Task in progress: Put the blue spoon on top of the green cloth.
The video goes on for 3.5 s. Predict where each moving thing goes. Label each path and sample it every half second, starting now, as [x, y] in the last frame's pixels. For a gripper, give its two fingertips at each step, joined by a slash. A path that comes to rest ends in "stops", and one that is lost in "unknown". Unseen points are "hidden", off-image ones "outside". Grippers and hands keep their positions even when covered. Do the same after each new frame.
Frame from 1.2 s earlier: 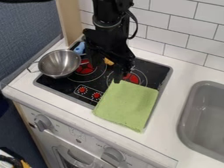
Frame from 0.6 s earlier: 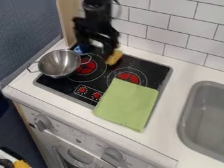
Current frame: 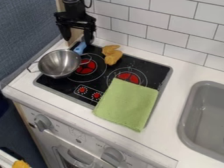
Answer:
blue-handled spoon: [84, 45] [85, 41] [93, 25] [100, 10] [114, 27] [114, 72] [119, 93] [120, 106]
black robot gripper: [67, 40]/[88, 44] [73, 41]/[92, 44] [83, 28]/[98, 31] [92, 15]/[103, 17] [107, 33]/[119, 37] [107, 78]/[119, 84] [110, 96]/[125, 103] [107, 97]/[129, 108]

